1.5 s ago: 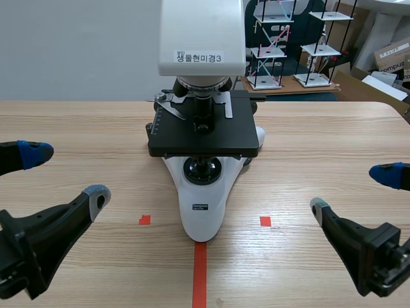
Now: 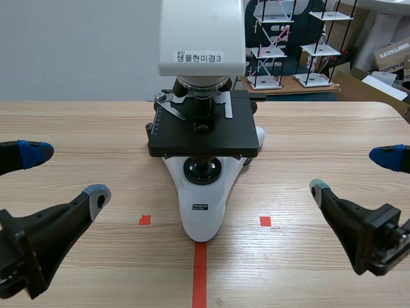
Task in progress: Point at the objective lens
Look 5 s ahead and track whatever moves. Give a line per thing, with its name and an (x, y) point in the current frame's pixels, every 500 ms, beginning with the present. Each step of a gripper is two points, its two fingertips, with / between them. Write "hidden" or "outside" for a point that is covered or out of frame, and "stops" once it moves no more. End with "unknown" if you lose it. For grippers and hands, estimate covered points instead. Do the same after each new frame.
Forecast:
left gripper: (52, 151)/(105, 191) (59, 151)/(94, 177) (65, 150)/(84, 163) (80, 147)/(85, 150) (123, 130)/(127, 133) (151, 118)/(155, 121) (162, 125)/(167, 127) (163, 122)/(168, 124) (163, 117)/(168, 119) stops

